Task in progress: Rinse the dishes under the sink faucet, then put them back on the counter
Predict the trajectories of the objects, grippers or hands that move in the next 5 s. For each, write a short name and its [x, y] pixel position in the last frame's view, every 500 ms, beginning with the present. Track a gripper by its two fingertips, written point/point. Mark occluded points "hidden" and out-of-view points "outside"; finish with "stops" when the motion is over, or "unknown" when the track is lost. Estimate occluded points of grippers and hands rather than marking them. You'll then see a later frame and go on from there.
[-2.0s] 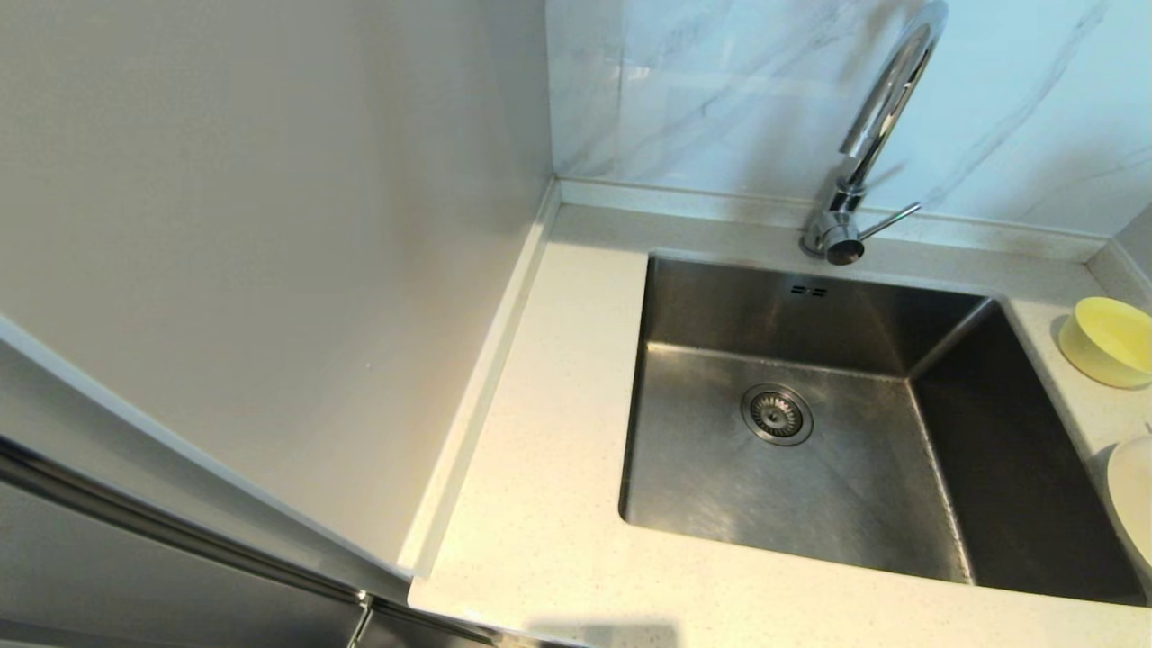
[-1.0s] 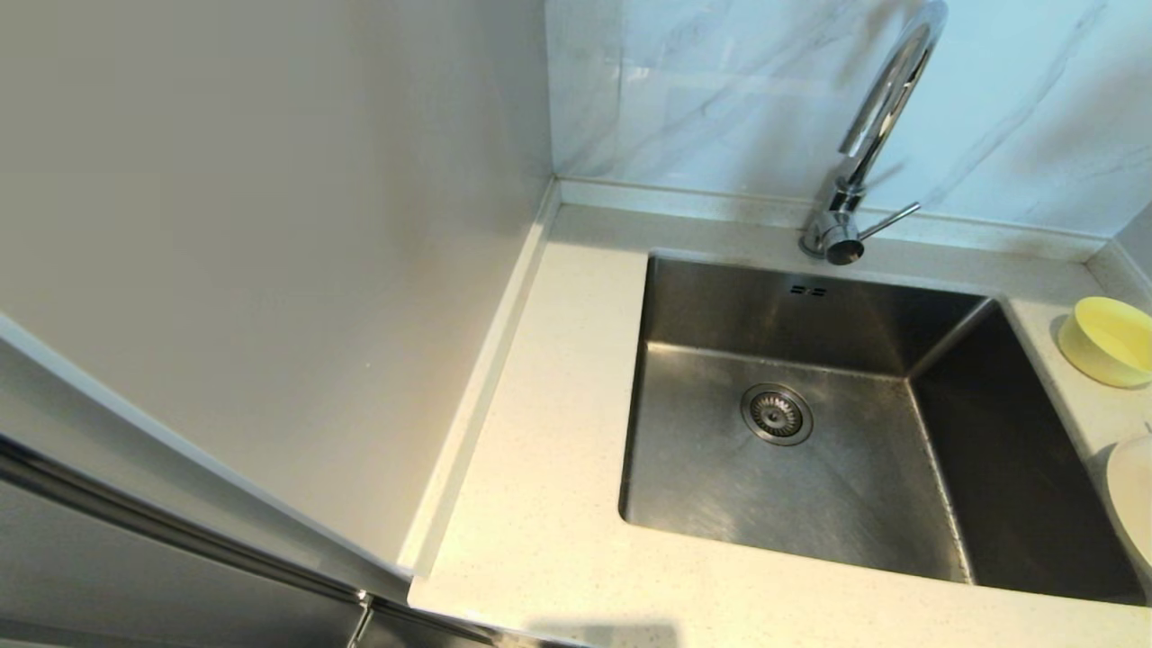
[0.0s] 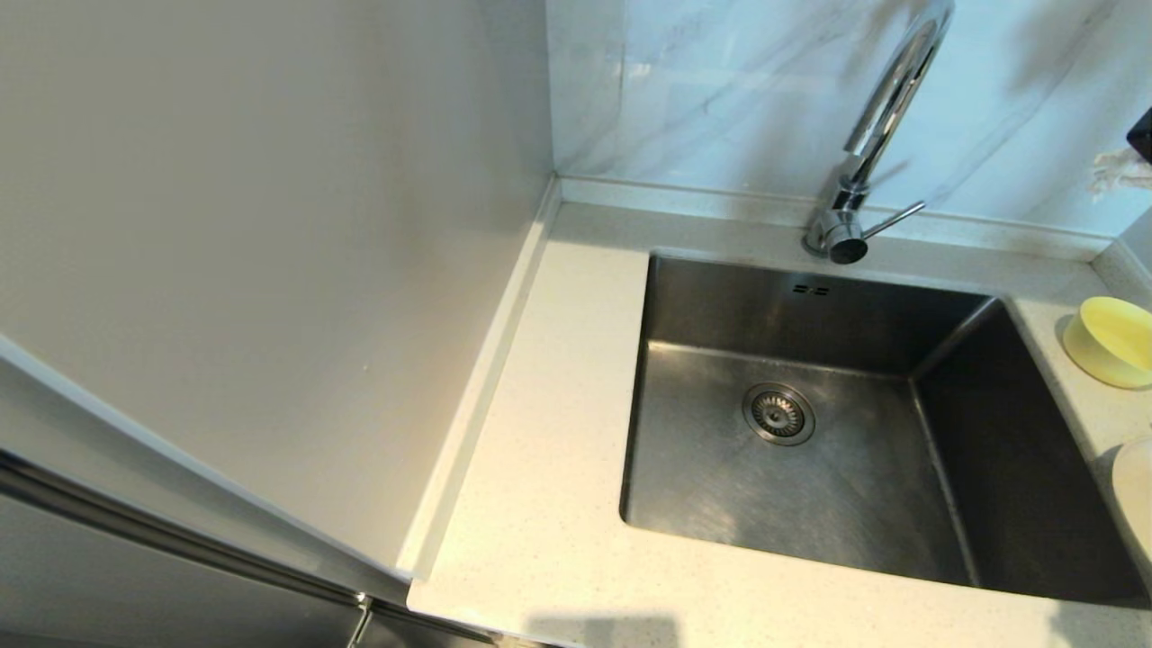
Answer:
robot's right gripper: [1080, 153]/[1082, 154] [993, 160]/[994, 162] [927, 168]/[928, 170] [921, 170]/[922, 172] [909, 177]/[911, 178] [897, 216]/[898, 217] [974, 240]/[976, 241] [1124, 305]/[1127, 305] [1136, 302]/[1139, 302] [1084, 303]/[1086, 304] [1054, 305]/[1056, 306]

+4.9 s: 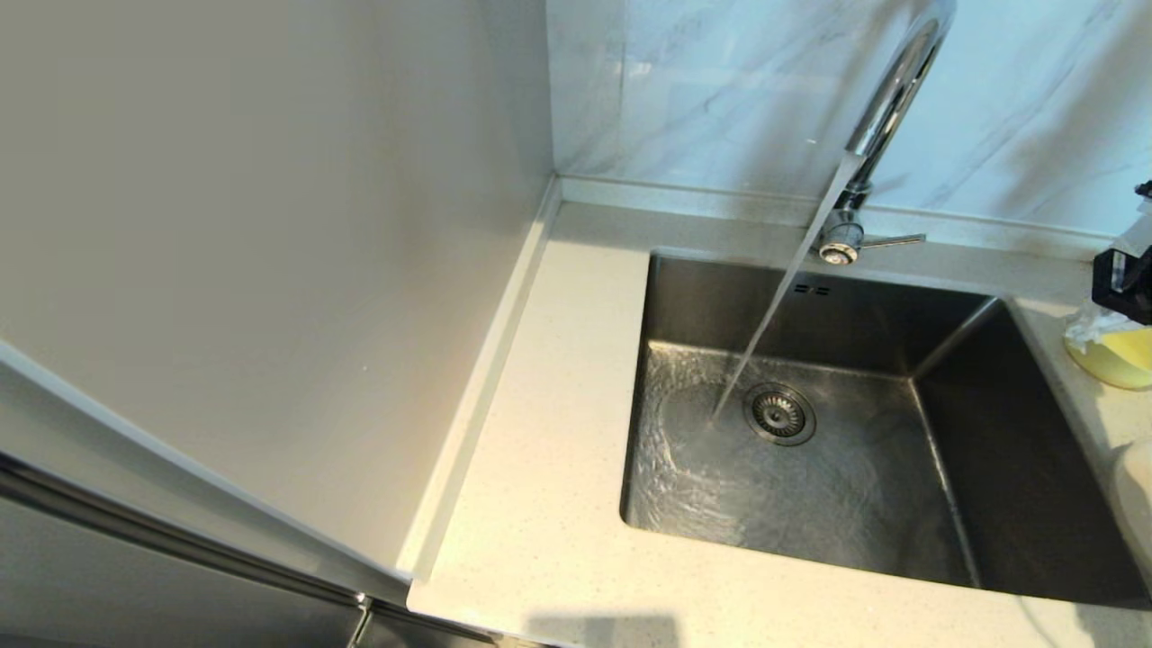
yellow bowl: [1114, 342] [1114, 342] [1114, 342] [1114, 342] [1109, 342] [1068, 341] [1028, 339] [980, 335] [907, 319] [855, 305] [811, 296]
robot's right gripper: [1054, 310]/[1056, 310] [1047, 295]/[1082, 306] [1037, 287]/[1115, 305] [1035, 291]/[1125, 312] [1030, 302]/[1125, 322] [1052, 314]/[1093, 323] [1036, 317]/[1040, 318] [908, 295]/[911, 296] [847, 268]/[849, 269] [788, 256]/[789, 257] [758, 259]/[759, 259]

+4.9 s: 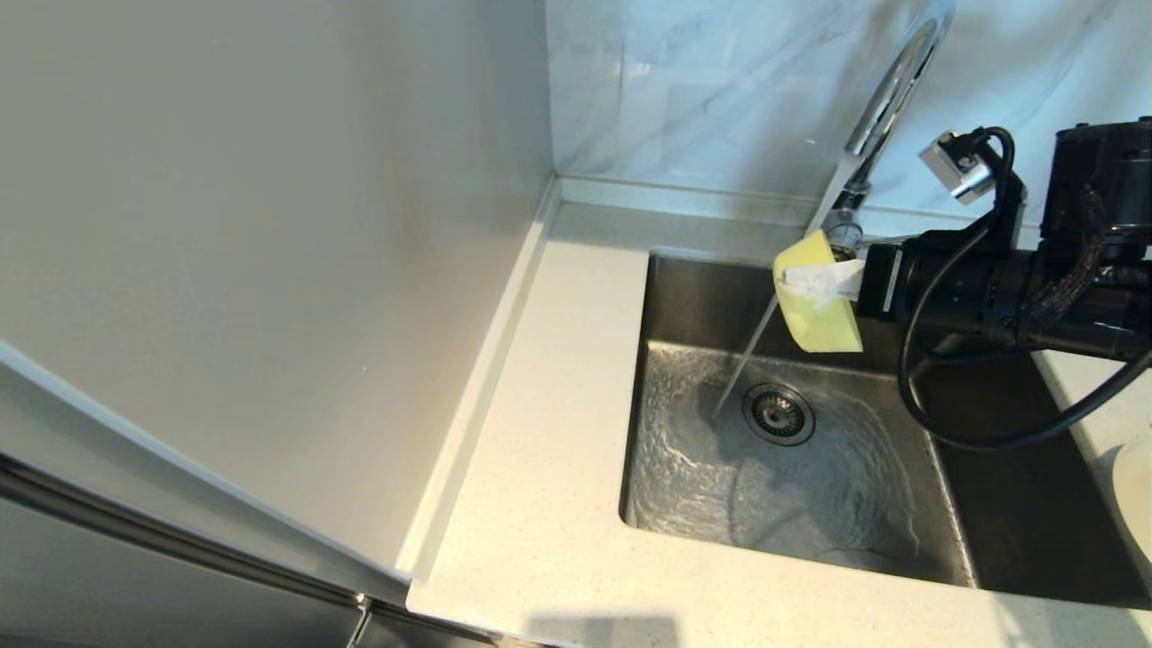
yellow bowl: [817, 295] [792, 300] [775, 305] [790, 314] [848, 308] [937, 269] [1023, 201] [1093, 156] [1105, 209] [1117, 261] [1115, 291]
robot's right gripper: [770, 257]/[772, 257] [729, 264]/[731, 265] [724, 269]/[726, 269] [726, 272]/[728, 272] [809, 285]/[811, 286] [935, 191]/[934, 194] [987, 216]/[985, 219] [1123, 79]/[1119, 83] [1094, 176]/[1093, 180] [1070, 239]/[1073, 239] [1057, 284]/[1060, 283]

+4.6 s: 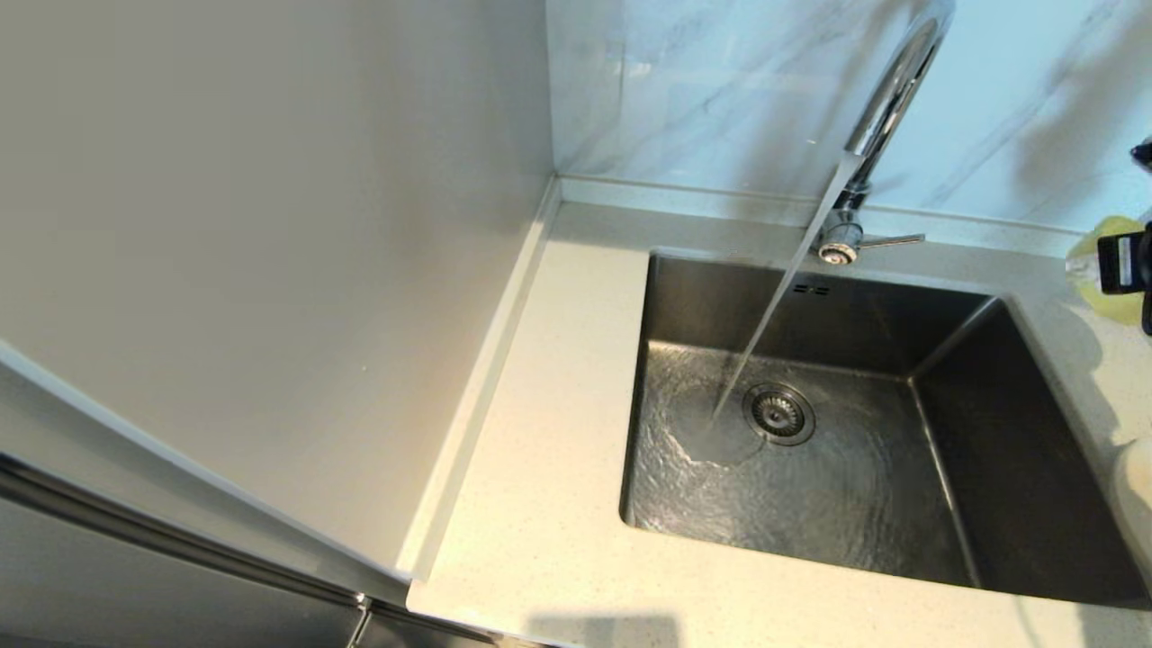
yellow bowl: [1120, 272] [1114, 296] [1109, 321] [1103, 344] stops
robot's right gripper: [1060, 249]/[1063, 249] [1060, 291]/[1063, 291] [1055, 317]/[1058, 317] [1042, 319]/[1071, 316] [1079, 281]/outside outside outside outside outside outside outside

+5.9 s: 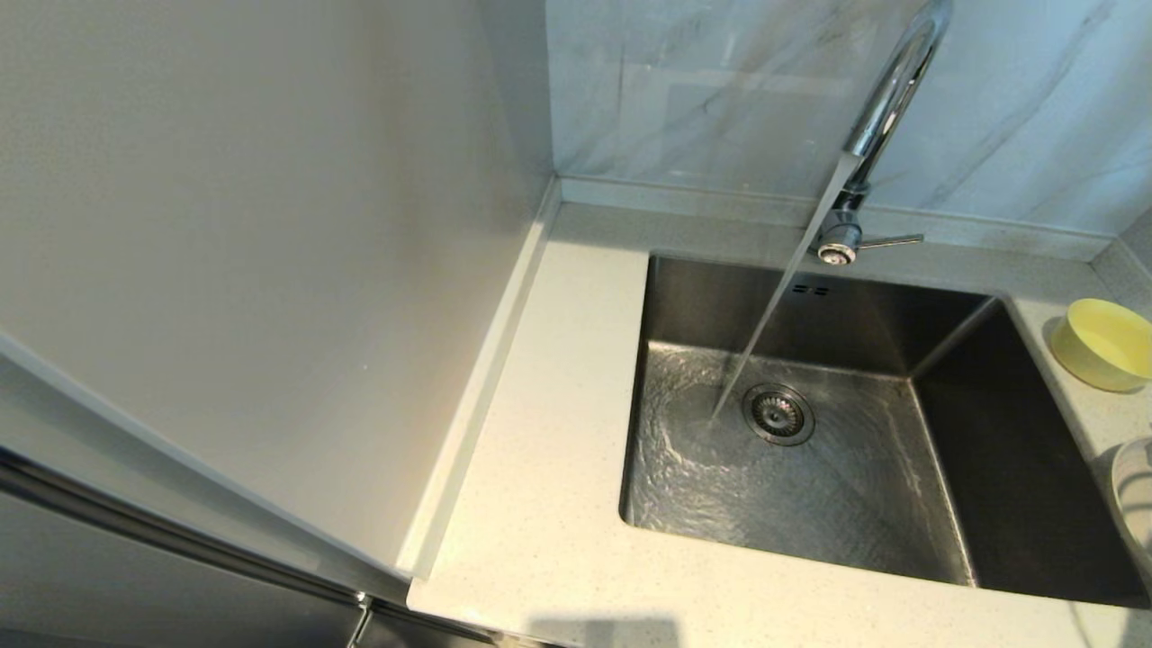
wooden chopsticks: hidden hidden hidden hidden [1093, 415] [969, 394] [895, 367] [877, 356] [860, 356] stops
robot's right gripper: outside outside outside outside [1058, 414]/[1067, 410] [896, 356]/[904, 352] [856, 351]/[864, 347] [843, 340]/[851, 336] [826, 340]/[834, 335] stops

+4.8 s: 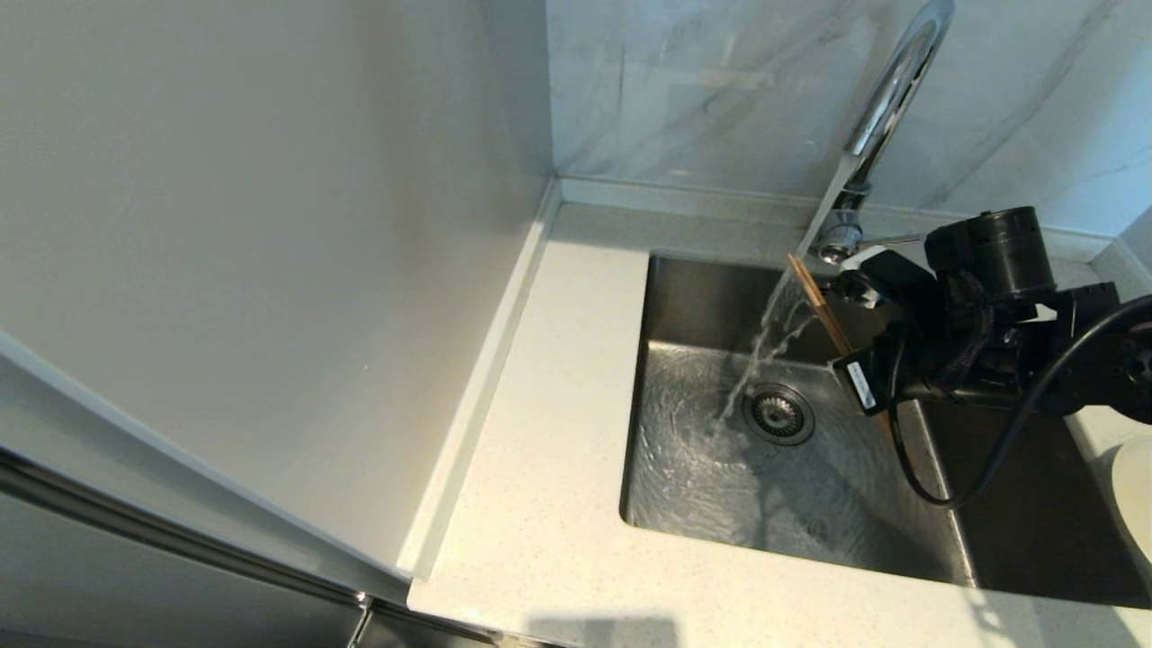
wooden chopsticks: [853, 360] [863, 360] [970, 344] [1083, 327] [1121, 306] [1141, 284] [1146, 251] [1141, 282] [1134, 293] [1131, 298] [1126, 310]
robot's right gripper: [822, 342]/[830, 339] [830, 342]/[838, 338] [963, 320]/[974, 318] [1036, 342]/[1049, 338] outside outside outside [1144, 301]/outside [1134, 307]/[1146, 304] [1124, 313]/outside [1100, 311]/outside

